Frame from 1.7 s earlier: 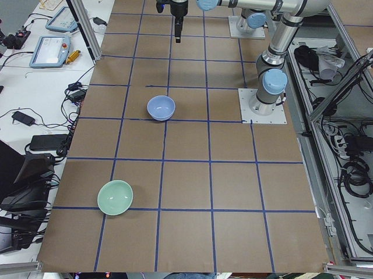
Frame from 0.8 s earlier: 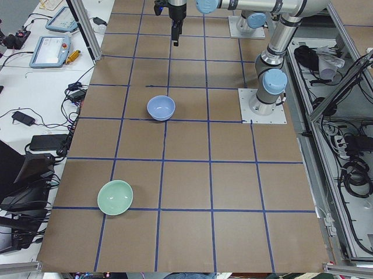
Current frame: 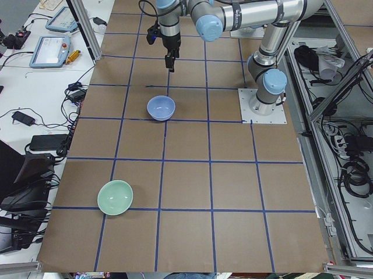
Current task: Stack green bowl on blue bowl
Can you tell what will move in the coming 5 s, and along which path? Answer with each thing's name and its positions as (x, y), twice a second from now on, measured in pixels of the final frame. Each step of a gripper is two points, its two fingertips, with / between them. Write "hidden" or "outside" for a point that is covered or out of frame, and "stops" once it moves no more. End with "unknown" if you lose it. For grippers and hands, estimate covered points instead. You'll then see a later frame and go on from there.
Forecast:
robot's left gripper: (171, 77)/(176, 63) (163, 107)/(172, 92) (152, 143)/(165, 129) (141, 169)/(156, 157) (135, 188)/(153, 179) (130, 194)/(149, 187) (130, 196)/(149, 190) (129, 198)/(147, 193) (129, 198)/(146, 194) (130, 197)/(145, 194) (134, 197)/(139, 196)

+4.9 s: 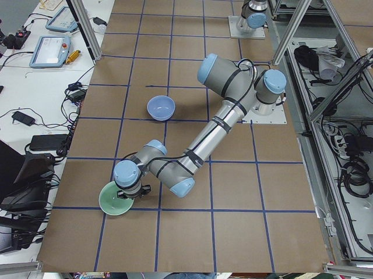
green bowl: (116, 198) (117, 199) (117, 199) (118, 199) (117, 199) (117, 198) (116, 197) (111, 185) (116, 152) (132, 112) (147, 96)
robot's left gripper: (133, 197)/(141, 196) (136, 197)/(137, 196) (135, 196)/(136, 196) (135, 196)/(136, 196) (135, 196)/(136, 196) (135, 196)/(136, 195) (134, 195)/(135, 195) (130, 189)/(131, 188) (130, 153)/(131, 153) (148, 115)/(149, 115) (163, 98)/(163, 98)

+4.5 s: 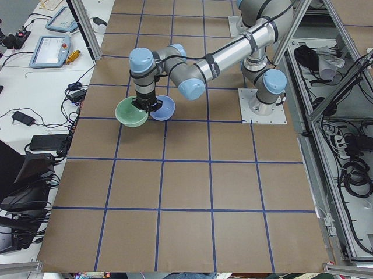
green bowl: (132, 112) (147, 96) (156, 97) (159, 102) (161, 106) stops
robot's left gripper: (148, 115)/(149, 115) (163, 98)/(163, 98) (171, 101)/(171, 101) (173, 102)/(174, 102) (173, 102)/(175, 103) (165, 99)/(180, 102) (160, 83)/(177, 83) (160, 62)/(176, 59) (166, 56)/(179, 49) (171, 54)/(181, 45) (178, 50)/(182, 38)

